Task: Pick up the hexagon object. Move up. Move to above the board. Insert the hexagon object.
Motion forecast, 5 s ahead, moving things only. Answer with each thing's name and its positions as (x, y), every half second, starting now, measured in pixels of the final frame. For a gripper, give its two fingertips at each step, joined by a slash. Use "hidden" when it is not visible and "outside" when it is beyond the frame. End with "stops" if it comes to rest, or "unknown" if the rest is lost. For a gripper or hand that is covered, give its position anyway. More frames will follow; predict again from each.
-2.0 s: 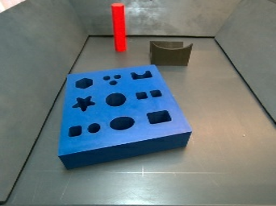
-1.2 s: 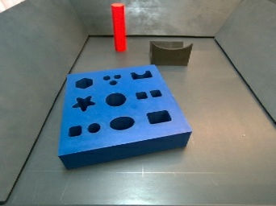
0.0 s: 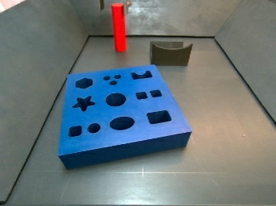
red hexagonal peg: (119, 28) (114, 27) (114, 27) (115, 20) (109, 16) (96, 15) (86, 19) (78, 27) (71, 35) (70, 41) (67, 52)
gripper: (126, 13)/(104, 10) (118, 20)/(109, 18) (118, 20)/(109, 18) (120, 12)/(110, 11) (116, 9)/(105, 8) outside (89, 5)/(76, 3) (79, 15)/(65, 13) (70, 26)/(58, 22) (73, 26)/(60, 22) (69, 43)/(57, 39)

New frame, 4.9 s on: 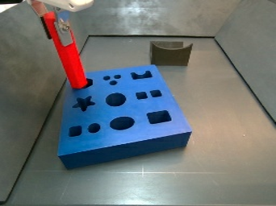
red hexagonal peg: (66, 52) (73, 53) (75, 52) (76, 52) (76, 53) (75, 55) (74, 55) (72, 59) (76, 58) (81, 62) (82, 67)
gripper: (68, 43)/(56, 38) (76, 44)/(65, 39) (75, 44)/(68, 38) (71, 46)/(64, 40) (72, 46)/(66, 39) (71, 46)/(65, 39) (71, 48)/(63, 41) (73, 52)/(61, 46) (78, 52)/(66, 47) (84, 55)/(72, 50) (84, 61)/(73, 56)

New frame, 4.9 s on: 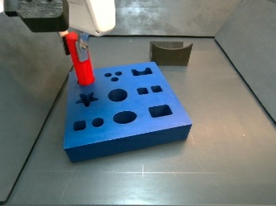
red hexagonal peg: (82, 67) (82, 71) (82, 71) (83, 70) (83, 70) (83, 68) (82, 59) (77, 42) (80, 27) (97, 17) (114, 6)
gripper: (84, 60)/(73, 55) (85, 63)/(73, 59) (85, 63)/(74, 59) (86, 63)/(74, 59) (85, 63)/(74, 58) (86, 62)/(74, 57) (84, 52)/(73, 47) (81, 35)/(68, 31) (69, 6)/(55, 4) outside outside

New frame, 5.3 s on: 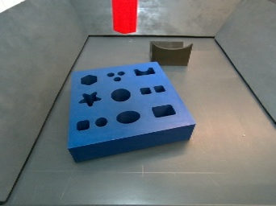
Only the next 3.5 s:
red hexagonal peg: (125, 0) (107, 14) (89, 22) (83, 32) (83, 42) (84, 48) (88, 52) (88, 57)
gripper: outside outside (99, 6)/(76, 2) (95, 26)/(75, 23) (92, 36)/(72, 35) (94, 36)/(74, 35) (101, 43)/(82, 42) (99, 46)/(82, 46)

